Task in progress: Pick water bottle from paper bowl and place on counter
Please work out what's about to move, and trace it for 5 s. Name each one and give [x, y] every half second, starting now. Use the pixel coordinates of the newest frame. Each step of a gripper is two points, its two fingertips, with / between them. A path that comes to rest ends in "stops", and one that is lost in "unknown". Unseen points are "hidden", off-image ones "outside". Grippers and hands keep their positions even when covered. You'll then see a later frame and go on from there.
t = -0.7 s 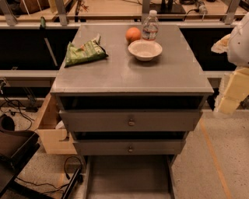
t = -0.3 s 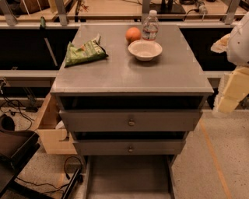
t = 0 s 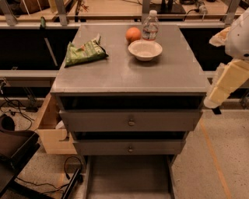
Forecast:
robot gripper: [208, 104]/[210, 42] [198, 97]/[209, 42] [192, 81]/[212, 32] [187, 61]/[216, 16] [184, 54]/[216, 11] [172, 47]/[200, 13] [161, 42]/[186, 15] [152, 40]/[174, 17] [147, 40]/[167, 20] [143, 36]/[156, 22] [142, 34]/[150, 24]

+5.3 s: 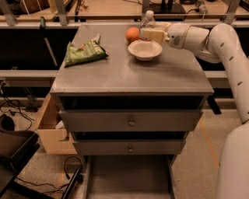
clear water bottle: [147, 32] [146, 27] [145, 19] [145, 21] [145, 40] [144, 52] [143, 57] [142, 57] [142, 57] [143, 57] [146, 57]
robot gripper: [141, 33]/[148, 24] [140, 26]/[147, 18] [139, 17]/[146, 7] [139, 18]/[146, 8] [140, 37]/[146, 26] [138, 49]/[144, 39] [137, 56]/[142, 45] [137, 56]/[142, 45] [137, 56]/[142, 45] [137, 57]/[143, 44] [138, 62]/[147, 42]

